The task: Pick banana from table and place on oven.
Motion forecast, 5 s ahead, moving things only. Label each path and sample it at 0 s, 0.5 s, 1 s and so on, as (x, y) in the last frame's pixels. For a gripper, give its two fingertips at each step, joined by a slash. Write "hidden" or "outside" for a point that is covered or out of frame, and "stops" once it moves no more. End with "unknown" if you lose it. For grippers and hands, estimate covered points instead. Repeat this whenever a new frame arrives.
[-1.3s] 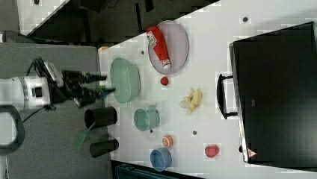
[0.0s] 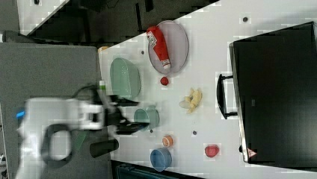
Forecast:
peeled yellow toy banana: (192, 100) (192, 100) (193, 101) (194, 101) (185, 100) (165, 99) (145, 98) (162, 98) (196, 101) (215, 114) (233, 126)
black two-finger gripper: (139, 103)/(149, 124) (163, 101)/(174, 118) (177, 104)/(187, 120) (187, 105)/(196, 118) (179, 103)/(186, 113) (156, 102)/(162, 110) (133, 101)/(138, 107) (136, 98)/(141, 104) (164, 96)/(169, 104) (210, 100)/(215, 107) (256, 103)/(261, 110)

